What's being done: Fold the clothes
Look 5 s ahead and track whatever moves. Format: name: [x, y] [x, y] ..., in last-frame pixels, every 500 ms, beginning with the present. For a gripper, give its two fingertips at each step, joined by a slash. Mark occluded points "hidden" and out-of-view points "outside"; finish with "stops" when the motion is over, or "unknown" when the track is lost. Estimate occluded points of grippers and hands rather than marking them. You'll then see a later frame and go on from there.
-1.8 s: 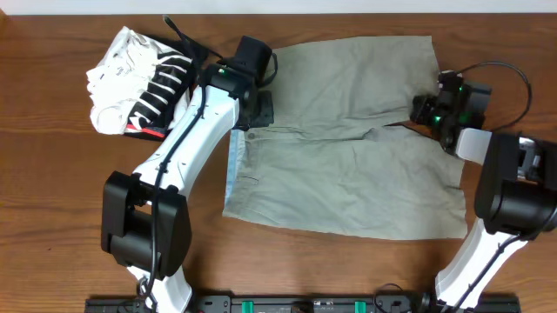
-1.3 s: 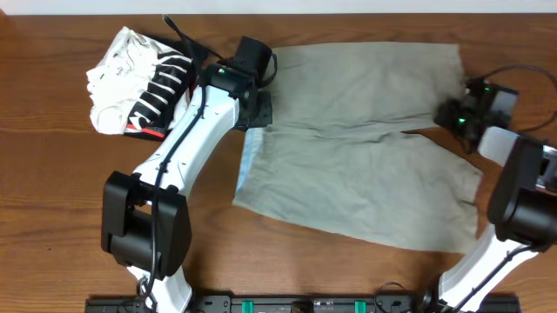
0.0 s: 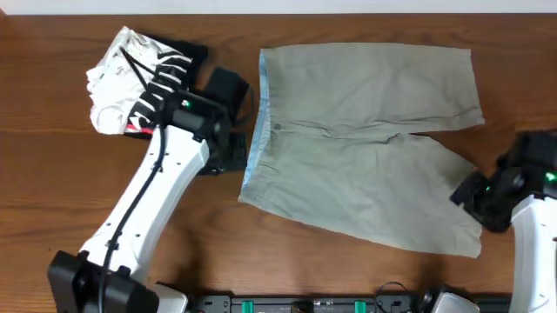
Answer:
khaki shorts with blue waistband lining: [366, 142] [366, 142] [366, 142] [366, 142] [366, 142] [366, 142] [366, 142] [366, 142] [365, 141] [361, 140] [356, 139]
robot's left gripper: [216, 165]/[236, 164] [216, 178]/[238, 177] [217, 176]/[239, 175] [216, 179]/[238, 178] [215, 178]/[241, 177] [231, 193]/[258, 190] [235, 201]/[261, 197] [237, 203]/[261, 198] [249, 202]/[250, 202] [246, 205]/[247, 204] [235, 213]/[236, 213]
robot's right gripper: [454, 198]/[474, 215] [452, 232]/[470, 253] [463, 236]/[477, 261] [451, 235]/[465, 259] [468, 246]/[468, 246] [469, 243]/[470, 244] [469, 243]/[470, 244] [469, 242]/[470, 244] [469, 243]/[469, 243] [474, 234]/[474, 234] [481, 210]/[481, 210]

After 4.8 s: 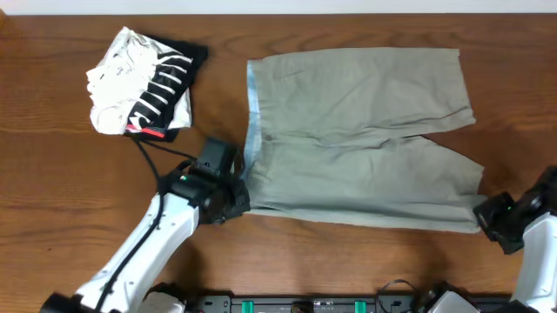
khaki shorts with blue waistband lining: [359, 139] [351, 138] [344, 137] [343, 122] [344, 113] [339, 111] [333, 109] [329, 108] stops
robot's left gripper: [239, 206]/[240, 206] [231, 223]/[232, 222] [231, 192]/[232, 191] [222, 157]/[223, 157] [217, 116]/[218, 116] [214, 101]/[215, 101] [208, 93]/[208, 93] [211, 92]/[212, 92] [209, 90]/[210, 90] [191, 87]/[223, 79] [211, 111]/[243, 105]
robot's right gripper: [483, 223]/[483, 223] [483, 201]/[483, 201] [493, 178]/[493, 178] [494, 138]/[494, 138] [489, 102]/[489, 102] [467, 84]/[467, 84] [450, 65]/[450, 65] [432, 64]/[432, 64] [416, 68]/[420, 69] [398, 62]/[435, 69] [404, 90]/[404, 90]

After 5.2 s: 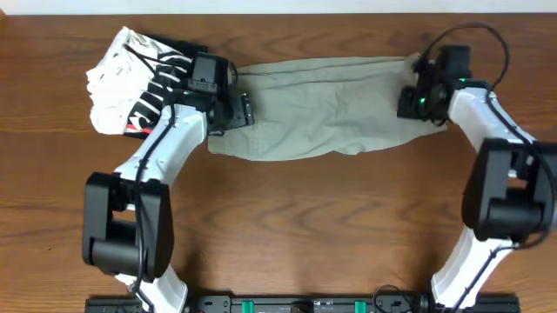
khaki shorts with blue waistband lining: [326, 107] [335, 110] [366, 123] [366, 123] [366, 123] [364, 125] [362, 129] stops
robot's left gripper: [220, 118]/[251, 113] [234, 122]/[264, 119] [250, 115]/[286, 118] [234, 120]/[273, 120] [247, 133]/[282, 132] [263, 150]/[264, 150] [265, 161]/[265, 161] [267, 164]/[268, 164] [266, 156]/[267, 156] [265, 153]/[266, 153] [260, 155]/[261, 155]
robot's right gripper: [400, 112]/[400, 112] [416, 131]/[416, 131] [449, 149]/[449, 149] [427, 109]/[427, 109] [369, 123]/[369, 123] [357, 143]/[357, 143] [365, 99]/[366, 99] [351, 121]/[351, 121] [345, 100]/[349, 99] [341, 105]/[346, 105] [342, 102]/[346, 102]

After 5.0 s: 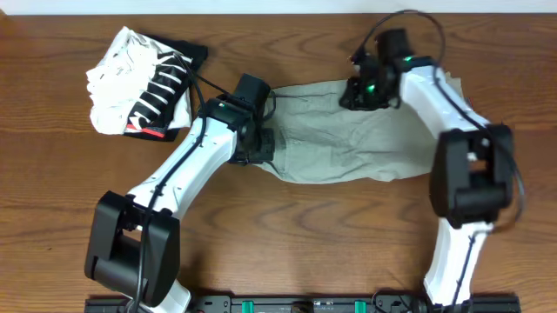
khaki shorts with blue waistband lining: [364, 130] [364, 130] [364, 130] [361, 130] [346, 138] [338, 141] [331, 144] [324, 146] stops
robot's left gripper: [260, 155]/[261, 155] [258, 153]/[259, 153] [258, 153]/[259, 153] [247, 144]/[248, 144] [230, 129]/[231, 129] [227, 150]/[228, 150] [218, 192]/[238, 188] [209, 170]/[240, 163] [194, 156]/[229, 147] [206, 167]/[238, 160] [227, 162]/[228, 161]
robot's right gripper: [342, 102]/[346, 102] [369, 130]/[369, 130] [362, 176]/[362, 176] [360, 176]/[360, 176] [365, 132]/[365, 132] [364, 139]/[364, 139] [364, 142]/[364, 142] stops

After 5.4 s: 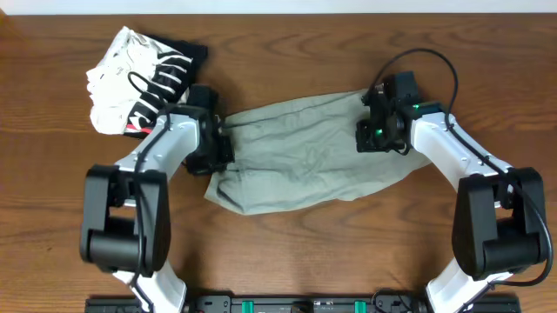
khaki shorts with blue waistband lining: [320, 149] [316, 146] [309, 142] [302, 138] [302, 139] [311, 133] [317, 134] [322, 133] [324, 131] [321, 130] [319, 129]
robot's left gripper: [222, 167]/[223, 167] [222, 142]/[223, 142] [232, 124]/[233, 124] [230, 117]/[231, 118] [238, 113]/[239, 113] [254, 105]/[255, 105] [265, 111]/[265, 111] [283, 118]/[284, 118] [305, 118]/[306, 118] [316, 123]/[317, 123] [318, 123]/[325, 124]
robot's right gripper: [357, 142]/[357, 142] [340, 137]/[340, 137] [305, 140]/[305, 140] [272, 153]/[272, 153] [267, 158]/[267, 158] [337, 134]/[337, 134] [378, 141]/[378, 141] [380, 146]/[380, 146] [374, 145]/[374, 145] [357, 147]/[357, 147] [357, 147]/[357, 147]

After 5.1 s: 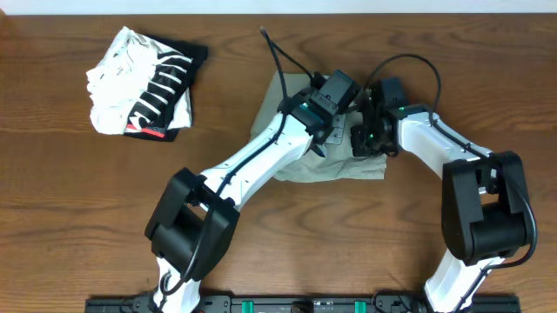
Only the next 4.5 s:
khaki shorts with blue waistband lining: [319, 129] [317, 130] [315, 131] [315, 131] [315, 131] [315, 131] [315, 131] [318, 128] [327, 122] [340, 113]
robot's left gripper: [318, 122]/[329, 124] [336, 120]/[348, 122] [291, 98]/[303, 100] [265, 107]/[277, 108] [263, 114]/[276, 115] [263, 116]/[275, 117] [263, 116]/[275, 117] [263, 118]/[275, 119] [287, 138]/[288, 138] [302, 146]/[303, 146]
robot's right gripper: [357, 148]/[357, 148] [357, 148]/[357, 148] [348, 149]/[351, 149] [343, 139]/[358, 144] [342, 136]/[355, 143] [337, 134]/[352, 144] [329, 137]/[344, 142] [339, 135]/[339, 135] [349, 125]/[349, 125] [350, 108]/[350, 108]

